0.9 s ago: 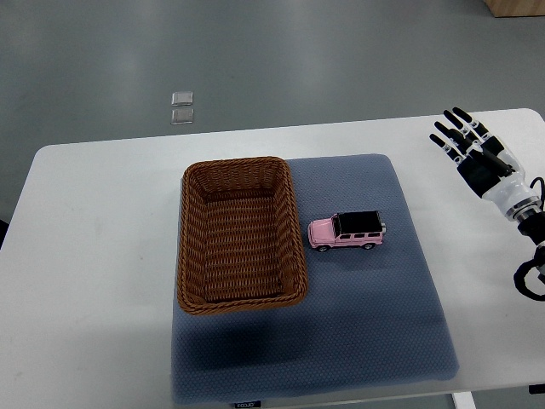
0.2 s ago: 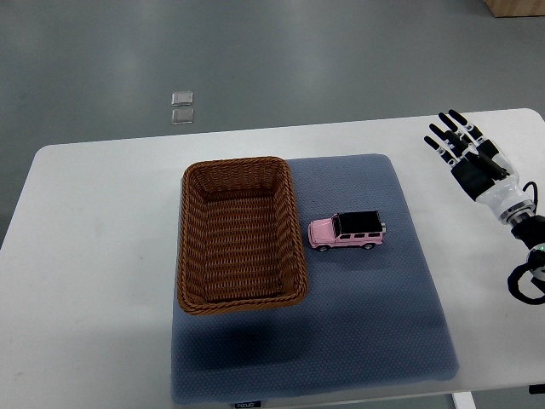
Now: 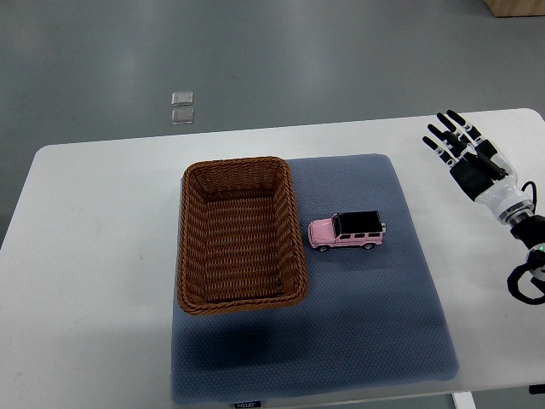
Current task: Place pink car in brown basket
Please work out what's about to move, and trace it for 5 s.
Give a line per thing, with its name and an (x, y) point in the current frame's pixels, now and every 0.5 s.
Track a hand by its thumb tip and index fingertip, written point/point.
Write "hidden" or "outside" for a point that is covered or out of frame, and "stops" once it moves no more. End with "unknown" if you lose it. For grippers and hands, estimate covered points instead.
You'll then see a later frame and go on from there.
pink toy car: (347, 231) (347, 231) (347, 231) (347, 231) (347, 231) (347, 231) (352, 211) (358, 191) (364, 171) (298, 170) (253, 196)
black and white robot hand: (465, 154)/(449, 112) (456, 151)/(436, 107) (439, 142)/(411, 104) (416, 175)/(384, 140) (392, 207)/(357, 177) (369, 239)/(330, 213) (370, 216)/(337, 193) (372, 193)/(343, 173) (373, 170)/(350, 153) (307, 168)/(283, 151) (262, 194)/(237, 176)

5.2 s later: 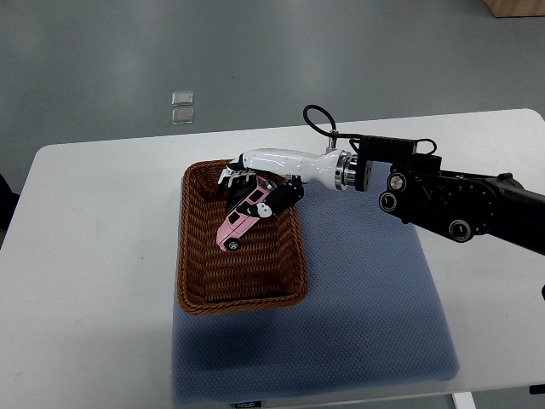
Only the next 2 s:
pink toy car: (245, 213) (244, 218) (242, 224) stops
black and white robot hand: (253, 211)/(228, 193) (275, 176)/(261, 138) (298, 140)/(295, 84) (344, 129)/(343, 81) (395, 123)/(395, 91)

